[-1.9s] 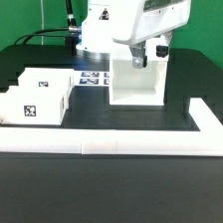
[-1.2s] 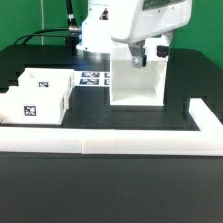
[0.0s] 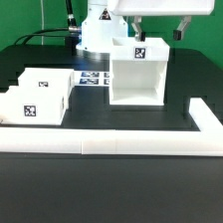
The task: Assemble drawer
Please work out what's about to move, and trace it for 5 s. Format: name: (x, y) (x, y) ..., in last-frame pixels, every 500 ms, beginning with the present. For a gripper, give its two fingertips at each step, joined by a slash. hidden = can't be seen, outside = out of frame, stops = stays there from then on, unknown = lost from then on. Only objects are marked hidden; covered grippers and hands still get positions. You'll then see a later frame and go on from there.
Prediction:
white drawer housing: (138, 71) (138, 71) (139, 71) (140, 71) (134, 71) (134, 72) (137, 85) (141, 97) (144, 97) (151, 94) (155, 93)
gripper: (143, 40)/(174, 39) (145, 45)/(176, 44) (145, 48)/(177, 48) (149, 52)/(168, 51) (158, 51)/(160, 51) (158, 52)/(160, 52) (163, 63)/(165, 63) (173, 74)/(175, 74) (175, 73)/(178, 72) (185, 70)/(187, 70) (184, 69)/(186, 69)

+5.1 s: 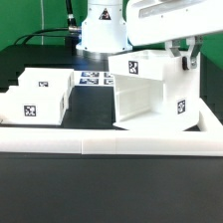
white drawer housing: (156, 93) (164, 94) (173, 95) (182, 97) (182, 99) stops
gripper: (184, 68)/(187, 68) (180, 70)/(182, 70) (183, 71)/(183, 71) (196, 80)/(197, 80) (197, 83)/(198, 83) (193, 80)/(205, 80) (190, 71)/(210, 70) (190, 57)/(219, 54) (161, 53)/(204, 50) (141, 52)/(186, 46) (86, 45)/(127, 41)

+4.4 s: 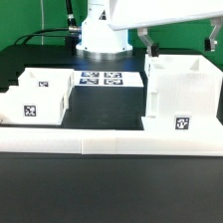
white drawer with knob: (35, 106) (35, 106) (35, 106) (35, 106) (35, 106) (35, 106) (35, 106) (35, 106) (36, 106) (38, 106) (47, 100)
gripper: (156, 55)/(202, 49) (87, 44)/(128, 40) (85, 46)/(126, 42) (55, 68)/(94, 66) (47, 81)/(85, 79) (44, 89)/(81, 87) (46, 105)/(80, 104) (47, 107)/(82, 107) (62, 107)/(67, 107) (63, 107)/(65, 107) (73, 96)/(76, 96)

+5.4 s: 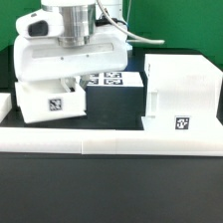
white drawer with knob: (51, 100) (64, 103) (77, 106) (87, 108) (95, 110) (102, 113) (107, 114) (116, 116) (116, 116) (118, 116) (124, 116)
gripper: (73, 96)/(75, 96) (80, 100)/(82, 100) (81, 102)/(82, 101) (83, 102)/(83, 101) (86, 104)/(86, 103) (99, 108)/(99, 107) (98, 110)/(98, 109) (106, 111)/(106, 110) (106, 112)/(106, 111) (108, 112)/(108, 111) (112, 113)/(112, 112)

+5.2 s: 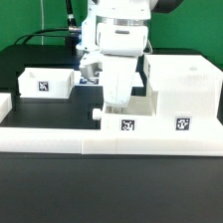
white drawer with knob: (127, 116) (127, 116) (126, 117) (128, 117) (130, 117) (134, 117) (134, 118) (134, 118) (134, 118) (134, 118) (145, 118)
gripper: (115, 113)/(116, 112) (115, 113)/(115, 112) (114, 113)/(114, 112) (115, 112)/(115, 111) (115, 113)/(115, 112) (120, 113)/(120, 112) (121, 113)/(121, 105) (113, 94)/(113, 81) (98, 99)/(95, 85) (80, 111)/(80, 94) (121, 121)/(119, 103)

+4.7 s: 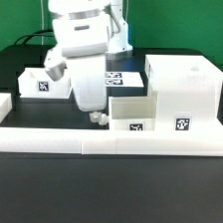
white drawer with knob: (134, 118) (151, 118) (161, 118) (161, 118) (161, 118) (165, 118) (171, 118) stops
gripper: (95, 118)/(94, 100) (131, 121)/(129, 102) (130, 120)/(128, 101) (120, 120)/(118, 101) (114, 121)/(112, 101) (131, 120)/(127, 99) (137, 116)/(130, 94) (97, 106)/(95, 89) (82, 93)/(85, 81) (67, 91)/(80, 79) (43, 70)/(68, 63)

